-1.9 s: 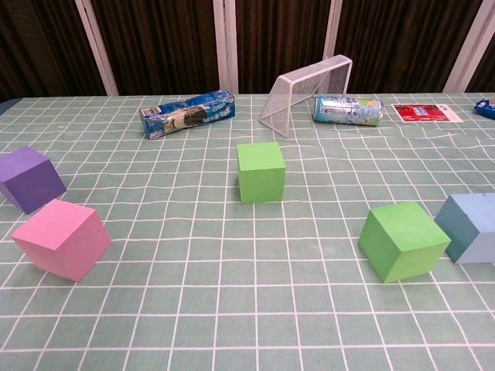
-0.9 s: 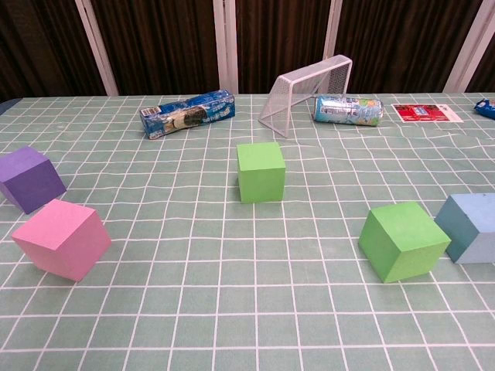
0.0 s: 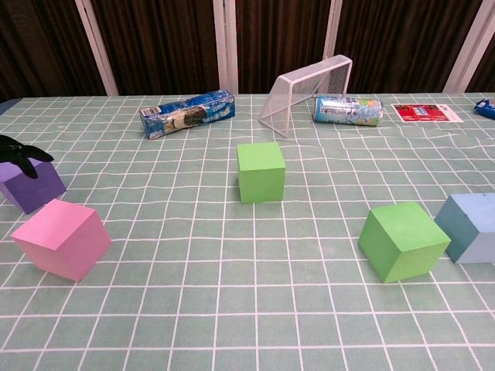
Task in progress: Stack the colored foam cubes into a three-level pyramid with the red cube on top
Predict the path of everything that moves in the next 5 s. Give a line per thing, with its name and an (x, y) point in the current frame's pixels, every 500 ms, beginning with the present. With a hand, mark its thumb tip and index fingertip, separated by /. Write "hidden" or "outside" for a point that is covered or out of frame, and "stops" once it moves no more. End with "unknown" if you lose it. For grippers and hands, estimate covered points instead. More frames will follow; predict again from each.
pink foam cube: (62, 240) (62, 240) (63, 240) (106, 202) (167, 164) (205, 171) (213, 176) (219, 172) (223, 168) (225, 162) (223, 161)
green foam cube: (261, 172) (261, 172) (261, 172) (261, 172) (261, 172) (261, 172) (261, 172) (265, 171) (268, 171) stops
left robot hand: (0, 251)/(53, 159) (14, 266)/(92, 183) (38, 259)/(102, 177) (91, 218)/(133, 139) (161, 176)/(183, 107) (203, 182)/(216, 121) (212, 185)/(224, 127) (217, 182)/(231, 123) (221, 177)/(235, 119) (223, 171)/(238, 114) (222, 170)/(237, 113)

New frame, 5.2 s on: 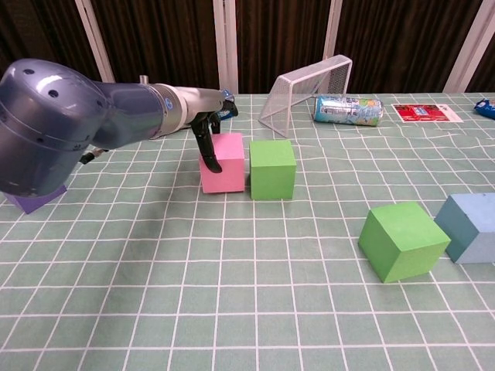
pink foam cube: (222, 162) (220, 169) (220, 170) (224, 170) (227, 171) stops
left robot hand: (220, 171)/(236, 114) (218, 177)/(237, 121) (218, 179)/(239, 122) (221, 179)/(241, 123) (224, 180)/(244, 124) (225, 180)/(244, 124) (225, 181)/(245, 125) (219, 183)/(241, 127) (202, 179)/(226, 123) (192, 168)/(215, 112) (200, 172)/(224, 116)

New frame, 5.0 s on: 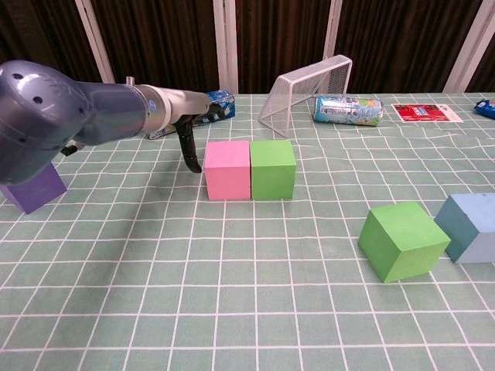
green foam cube: (403, 241) (403, 241) (403, 241) (403, 241) (403, 241) (403, 241) (403, 241) (403, 241) (403, 241) (402, 241) (390, 227)
left robot hand: (200, 172)/(224, 116) (207, 172)/(232, 117) (214, 174)/(238, 119) (195, 167)/(219, 110) (135, 147)/(156, 74) (24, 134)/(40, 32) outside outside outside outside outside
right robot hand: outside outside outside outside outside outside (493, 213)/(459, 121) (474, 260)/(402, 168) (443, 270)/(377, 184) (424, 269)/(365, 188) (398, 245)/(350, 166)

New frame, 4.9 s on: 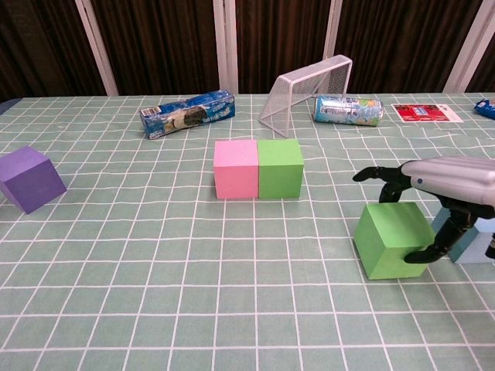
green foam cube: (396, 240) (377, 184) (368, 159) (347, 159) (333, 159) (326, 160) (324, 166) stops
right robot hand: (405, 259)/(354, 179) (382, 198)/(347, 128) (370, 169)/(345, 108) (347, 169)/(325, 110) (334, 168)/(310, 110) (326, 170)/(299, 112) (324, 176)/(296, 119) (324, 180)/(295, 124) (324, 179)/(297, 126) (327, 182)/(299, 128) (330, 185)/(304, 129)

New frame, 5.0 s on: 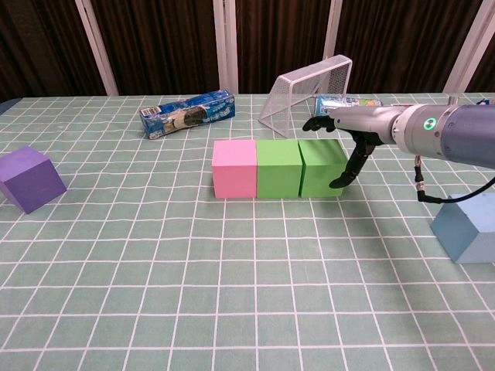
left robot hand: outside outside outside (19, 128)/(28, 46) (87, 135)/(103, 64) (153, 151)/(173, 92) (195, 162)/(217, 108) (212, 166)/(234, 113) (220, 168)/(242, 117) (215, 169)/(237, 114) (189, 145)/(208, 77)
right robot hand: (330, 185)/(304, 129) (341, 176)/(316, 117) (419, 169)/(394, 101) (484, 147)/(465, 67) (492, 125)/(480, 40) outside outside outside outside outside (493, 108)/(490, 25)

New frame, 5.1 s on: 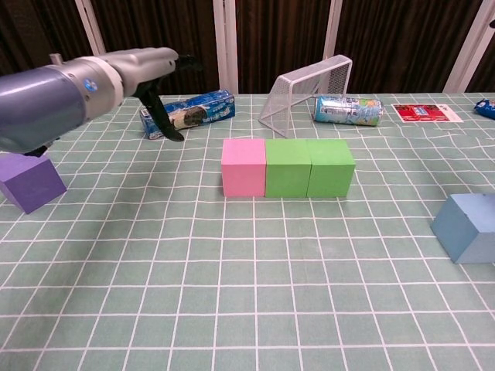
light blue foam cube: (477, 228) (477, 228) (477, 228) (477, 228) (477, 228) (477, 228) (475, 223) (451, 186) (386, 124) (321, 106) (294, 118)
left robot hand: (183, 139)/(201, 68) (77, 114)/(83, 22) (17, 121)/(27, 17) (8, 117)/(19, 10) (8, 116)/(20, 8) (7, 116)/(18, 8) (6, 116)/(18, 9) (5, 113)/(15, 7) (4, 111)/(13, 6) (3, 111)/(12, 8) outside
right robot hand: (493, 108)/(490, 25) outside outside outside (493, 260)/(476, 176) (493, 261)/(456, 181) (490, 244)/(441, 168) (461, 198)/(418, 126) (393, 133)/(356, 65) (324, 112)/(290, 52) (295, 125)/(262, 70)

